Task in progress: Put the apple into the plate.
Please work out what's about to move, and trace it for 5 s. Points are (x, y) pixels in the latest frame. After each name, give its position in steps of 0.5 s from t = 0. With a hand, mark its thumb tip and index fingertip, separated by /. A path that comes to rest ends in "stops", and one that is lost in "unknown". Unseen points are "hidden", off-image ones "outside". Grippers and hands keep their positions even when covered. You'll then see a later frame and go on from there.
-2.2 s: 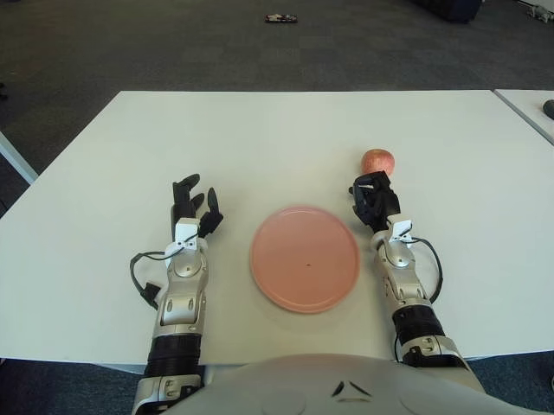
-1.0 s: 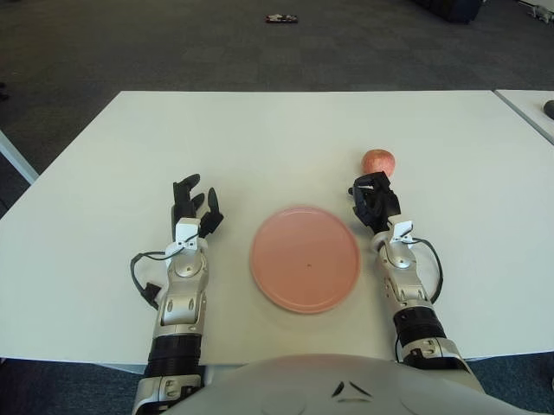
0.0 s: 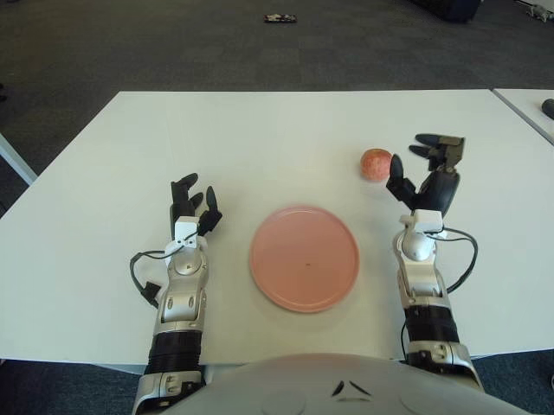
right robot hand: (396, 156)/(416, 137) (429, 79)/(490, 35) (399, 71)/(453, 17) (372, 69)/(420, 7) (361, 93)/(396, 36) (349, 118)/(373, 65) (348, 140)/(365, 93) (363, 157)/(380, 117) (375, 159)/(395, 124) (374, 158)/(393, 125) (367, 162)/(385, 129)

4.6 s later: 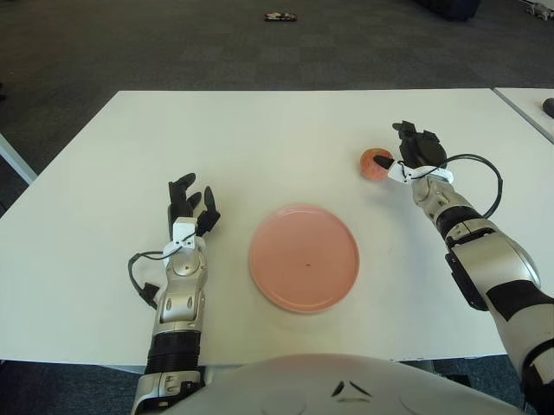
right robot hand: (374, 157)/(393, 125) (365, 163)/(382, 130) (356, 167)/(370, 133) (350, 171)/(362, 137) (347, 174)/(357, 140) (347, 175)/(358, 141) (351, 176)/(362, 141) (354, 176)/(366, 141) (355, 176)/(367, 141) (353, 178)/(364, 143) (351, 181)/(361, 145)

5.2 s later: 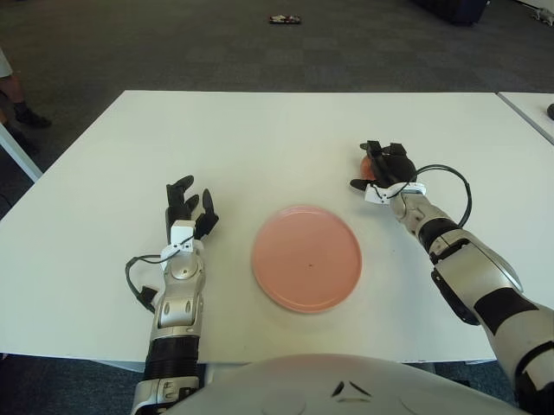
red apple: (377, 169) (378, 170) (381, 171) (383, 172) (385, 173) (386, 173) (391, 176) (392, 176) (391, 177) (390, 177) (386, 177)
left robot hand: (206, 189)/(192, 177) (204, 190)/(191, 177) (203, 191)/(190, 178) (202, 191)/(189, 178) (201, 191)/(188, 178) (200, 190)/(187, 178) (199, 190)/(185, 179) (197, 191)/(184, 180) (194, 191)/(181, 181) (190, 192)/(178, 181) (189, 192)/(176, 181)
right robot hand: (351, 182)/(360, 146) (353, 184)/(362, 149) (356, 185)/(364, 150) (358, 186)/(367, 151) (360, 187)/(369, 151) (361, 187)/(370, 153) (365, 188)/(375, 157) (368, 189)/(378, 157) (368, 189)/(376, 159) (367, 190)/(374, 160) (365, 185)/(370, 160)

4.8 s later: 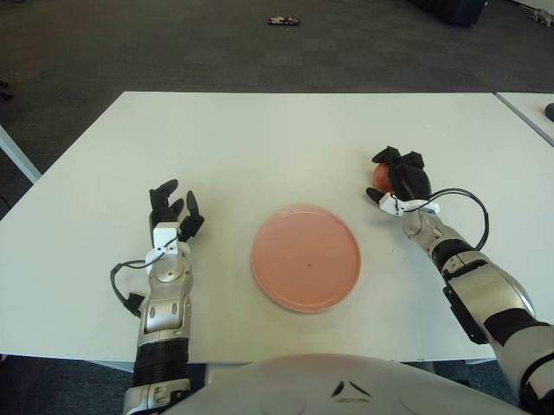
red apple: (389, 177) (382, 176) (352, 176) (348, 178) stops
right robot hand: (367, 189)/(373, 160) (362, 178)/(366, 160) (348, 163)/(350, 157) (352, 144)/(351, 143) (351, 138)/(344, 135) (346, 137)/(339, 132) (335, 147)/(338, 128) (334, 155)/(350, 104) (339, 155)/(359, 100) (345, 157)/(364, 99) (348, 174)/(357, 117)

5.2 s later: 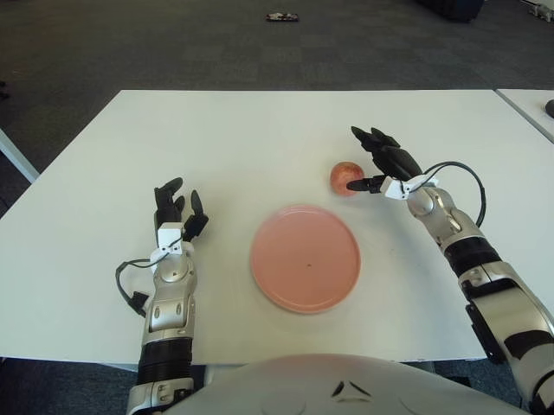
red apple: (347, 179) (346, 179) (345, 179) (347, 176) (347, 172) (347, 170) (347, 170) (348, 172) (350, 173) (353, 174) (358, 174)
right robot hand: (348, 186)/(352, 128) (349, 199)/(345, 144) (350, 213)/(338, 159) (351, 204)/(344, 150) (347, 194)/(344, 143) (347, 190)/(345, 141) (346, 189)/(343, 142) (344, 191)/(341, 143) (346, 192)/(341, 146) (351, 193)/(345, 153) (359, 193)/(350, 157)

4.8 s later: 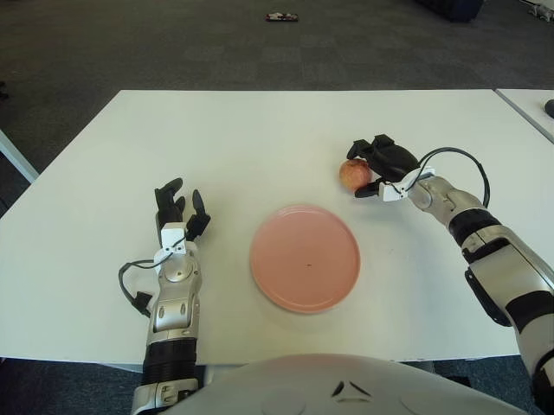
red apple: (356, 175) (361, 174) (363, 177) (363, 180) (360, 167) (356, 146) (353, 130) (341, 133) (327, 169) (293, 224) (272, 257)
right robot hand: (356, 194)/(349, 157) (364, 193)/(353, 156) (369, 196)/(354, 159) (370, 199)/(355, 163) (367, 186)/(353, 148) (362, 167)/(351, 123) (356, 155)/(350, 104) (345, 160)/(338, 106) (343, 187)/(330, 150) (347, 228)/(334, 199) (349, 252)/(337, 229)

